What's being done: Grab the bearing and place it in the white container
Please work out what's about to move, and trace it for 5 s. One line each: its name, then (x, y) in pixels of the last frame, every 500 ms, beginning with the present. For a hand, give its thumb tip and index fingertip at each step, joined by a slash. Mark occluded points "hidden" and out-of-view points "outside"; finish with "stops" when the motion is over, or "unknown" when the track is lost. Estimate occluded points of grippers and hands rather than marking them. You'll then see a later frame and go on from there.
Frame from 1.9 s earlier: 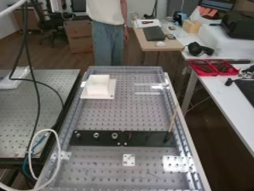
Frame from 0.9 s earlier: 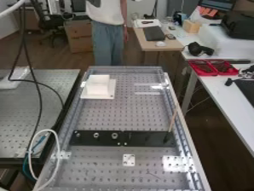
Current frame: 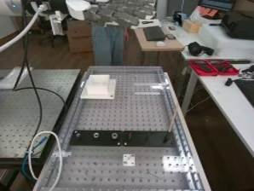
five-fingered robot hand: (133, 8)/(155, 6) (129, 33)/(152, 38) (121, 84)/(139, 94) (111, 107)/(132, 118) (109, 121)/(131, 131) (111, 130)/(124, 130) (113, 133)/(122, 131) (113, 134)/(123, 131) stops
human hand in black glove on the left: outside outside (108, 8)/(115, 6) (106, 14)/(114, 15) (106, 20)/(114, 19) (108, 23)/(114, 22) (109, 25)/(114, 25) (110, 27)/(115, 26) stops

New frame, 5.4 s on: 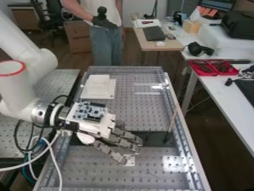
five-fingered robot hand: (113, 136)/(121, 134) (113, 136)/(120, 134) (113, 136)/(119, 135) (113, 136)/(119, 135) (113, 136)/(119, 135) (113, 136)/(119, 135) (113, 136)/(119, 135) (116, 131)/(123, 130) (115, 105)/(122, 103) (114, 78)/(121, 77) (106, 71)/(113, 70)
human hand in black glove on the left: (111, 29)/(115, 28) (111, 29)/(115, 28) (111, 29)/(115, 29) (111, 29)/(115, 29) (111, 29)/(115, 29) (112, 29)/(115, 29) (112, 29)/(115, 29) (109, 24)/(113, 23) (106, 16)/(109, 14) (102, 8)/(106, 6) (100, 5)/(103, 4)

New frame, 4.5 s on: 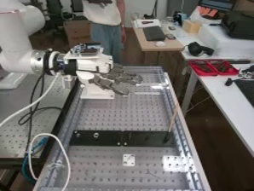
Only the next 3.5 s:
five-fingered robot hand: (114, 78)/(121, 77) (106, 71)/(113, 70) (98, 65)/(105, 64) (97, 71)/(103, 69) (96, 76)/(103, 75) (95, 74)/(106, 72) (104, 55)/(120, 51) (117, 33)/(137, 27)
human hand in black glove on the left: (102, 8)/(106, 6) (100, 5)/(103, 4) (96, 6)/(99, 5) (96, 10)/(99, 9) (95, 12)/(100, 11) outside outside outside
bare human hand on the right: (122, 40)/(123, 44) (121, 39)/(122, 43) (117, 39)/(119, 42) (115, 37)/(116, 41) (114, 37)/(116, 40) (119, 35)/(122, 39) (132, 33)/(137, 36) (145, 34)/(153, 34)

